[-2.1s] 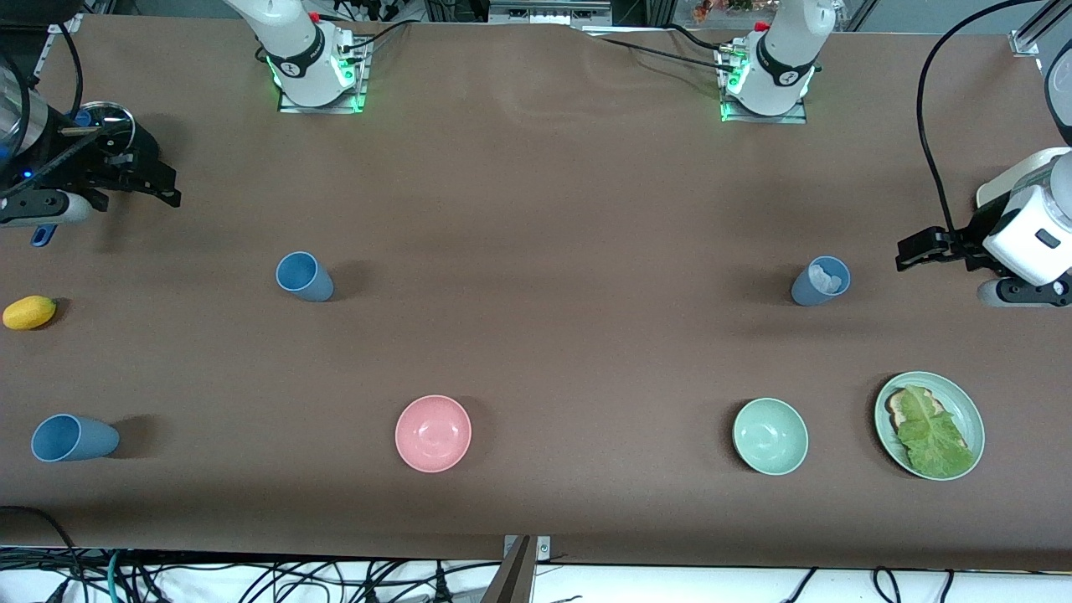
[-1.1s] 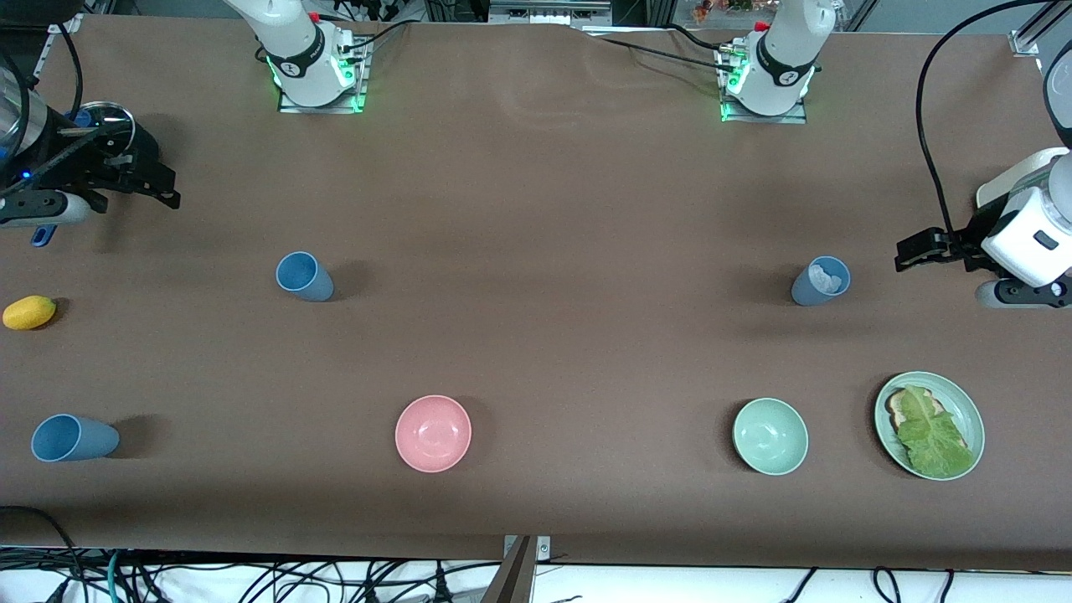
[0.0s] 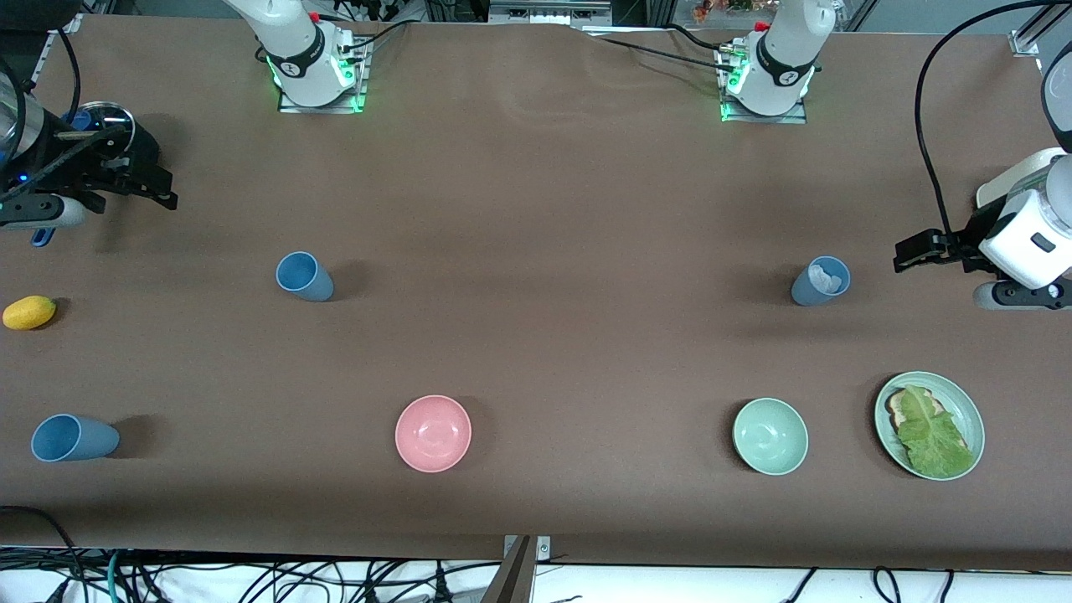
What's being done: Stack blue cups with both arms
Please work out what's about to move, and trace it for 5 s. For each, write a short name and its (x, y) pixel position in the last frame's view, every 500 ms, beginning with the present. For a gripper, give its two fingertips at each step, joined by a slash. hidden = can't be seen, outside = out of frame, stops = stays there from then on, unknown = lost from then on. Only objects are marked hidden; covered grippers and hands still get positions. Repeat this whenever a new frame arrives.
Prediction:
robot's left gripper: (898, 265)/(962, 265) (898, 265)/(962, 265) (898, 265)/(962, 265) (895, 266)/(959, 266) (895, 266)/(958, 266) (893, 267)/(957, 267) (892, 267)/(955, 267) (871, 275)/(929, 276) (817, 288)/(867, 288) (792, 266)/(837, 266) (781, 271)/(824, 271)
robot's right gripper: (106, 207)/(172, 204) (107, 207)/(172, 204) (107, 207)/(172, 204) (109, 208)/(174, 205) (110, 202)/(175, 197) (135, 208)/(195, 201) (184, 267)/(238, 260) (225, 285)/(273, 279) (242, 276)/(287, 271) (250, 274)/(292, 270) (262, 274)/(289, 271)

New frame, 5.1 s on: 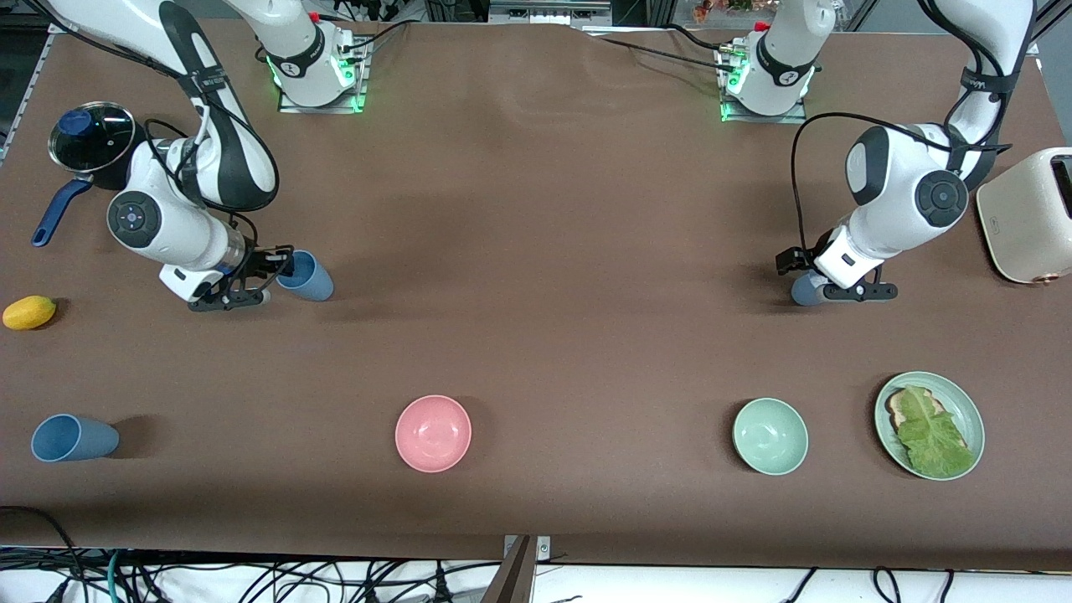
empty blue cup: (303, 276) (301, 274) (299, 276) (287, 282) (285, 284) (286, 284) (345, 273) (400, 257) (521, 219) (576, 232) (585, 249)
blue cup with white contents: (821, 280) (814, 280) (782, 285) (665, 279) (623, 283) (599, 288) (581, 286) stops
robot's left gripper: (781, 271)/(824, 271) (793, 275)/(805, 275) (788, 283)/(788, 283) (650, 275)/(651, 275) (576, 279)/(576, 279) (585, 304)/(609, 294) (642, 315)/(688, 291) (766, 336)/(815, 316) (851, 339)/(901, 326) (862, 339)/(912, 326) (868, 337)/(918, 327)
robot's right gripper: (263, 274)/(288, 272) (275, 274)/(280, 273) (277, 275)/(279, 275) (263, 284)/(266, 283) (220, 288)/(223, 287) (225, 287)/(228, 287) (324, 271)/(327, 271) (375, 252)/(378, 252) (499, 208)/(502, 209) (562, 222)/(565, 223) (565, 234)/(568, 235)

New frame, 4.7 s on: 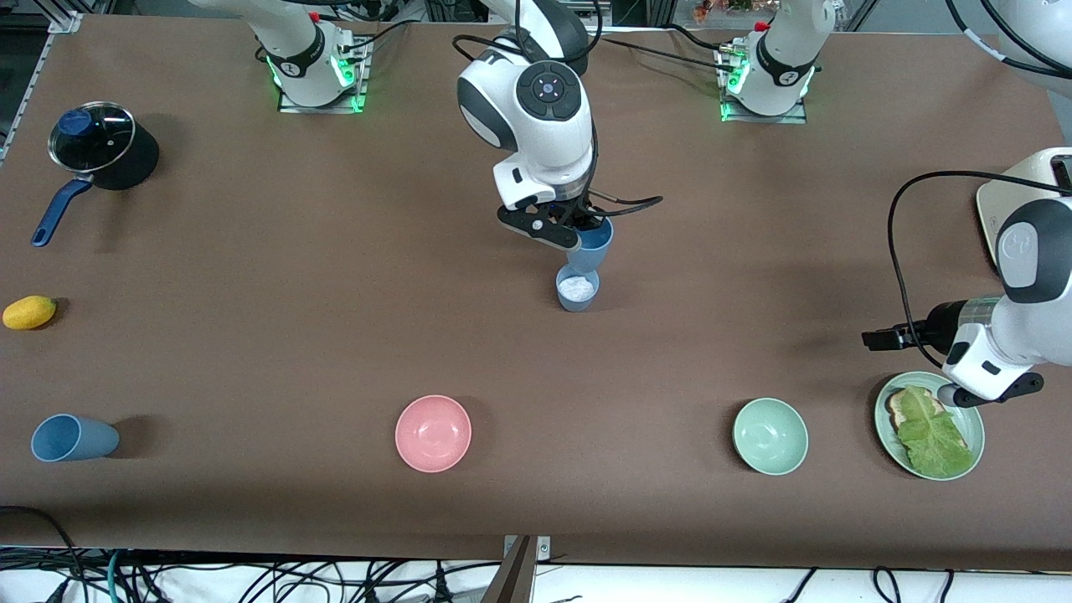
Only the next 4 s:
empty blue cup: (588, 245) (583, 254) (580, 265) (579, 271) stops
robot's left gripper: (866, 338)/(915, 327) (877, 330)/(930, 322) (898, 282)/(958, 281) (902, 257)/(963, 255) stops
robot's right gripper: (567, 230)/(569, 231) (561, 238)/(564, 239) (558, 249)/(561, 250) (556, 252)/(561, 255) (503, 262)/(543, 279) (336, 282)/(394, 291) (181, 273)/(242, 281) (130, 212)/(194, 214) (136, 199)/(201, 200)

